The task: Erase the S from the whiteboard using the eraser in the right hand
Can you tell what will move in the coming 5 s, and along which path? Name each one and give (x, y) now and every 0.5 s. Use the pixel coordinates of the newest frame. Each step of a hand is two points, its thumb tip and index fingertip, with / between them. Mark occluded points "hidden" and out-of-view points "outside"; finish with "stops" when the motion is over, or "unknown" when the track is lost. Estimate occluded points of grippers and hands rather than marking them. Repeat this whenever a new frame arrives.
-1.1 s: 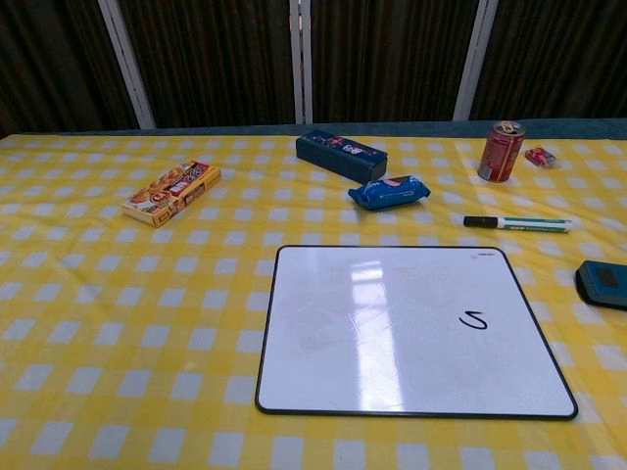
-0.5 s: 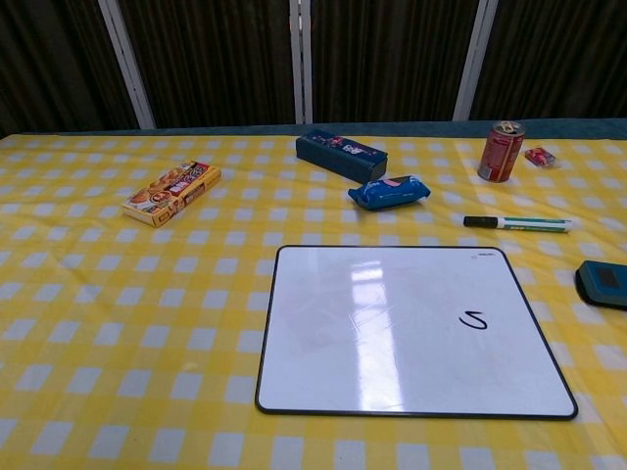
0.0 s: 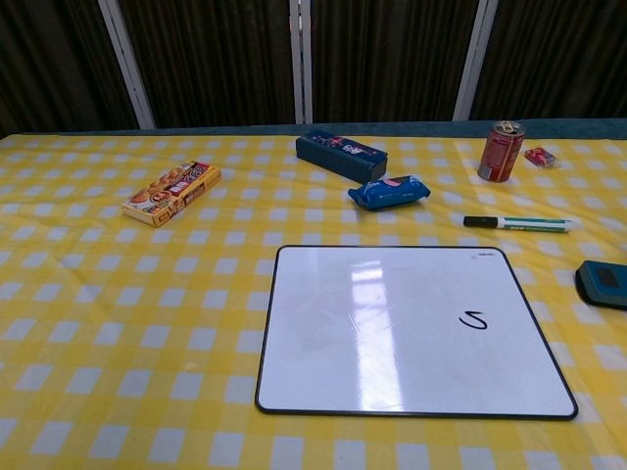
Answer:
blue whiteboard eraser: (623, 286) (623, 286) (623, 286) (584, 269) (473, 264) (477, 299) (481, 340) (475, 329) (469, 283) (477, 319) (488, 346)
grey robot hand: outside outside (625, 305)/(616, 252) (611, 295)/(580, 244) (496, 281)/(458, 241) (504, 317)/(462, 276) (510, 360)/(463, 315) (504, 349)/(457, 304) (494, 303)/(455, 261) (506, 339)/(459, 295) (518, 367)/(466, 321)

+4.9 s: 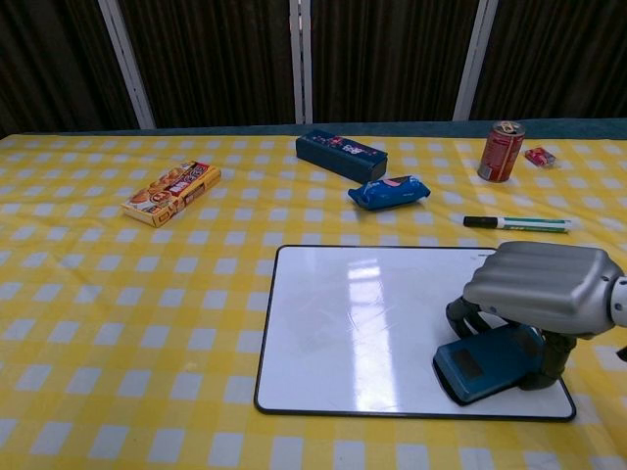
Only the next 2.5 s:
blue whiteboard eraser: (492, 363) (479, 296) (489, 299) (517, 288) (597, 254) (586, 272)
grey robot hand: (522, 385)/(467, 338) (504, 316)/(461, 274) (512, 320)/(470, 276) (542, 312)/(496, 261) (611, 275)/(585, 228) (625, 237)/(573, 167)

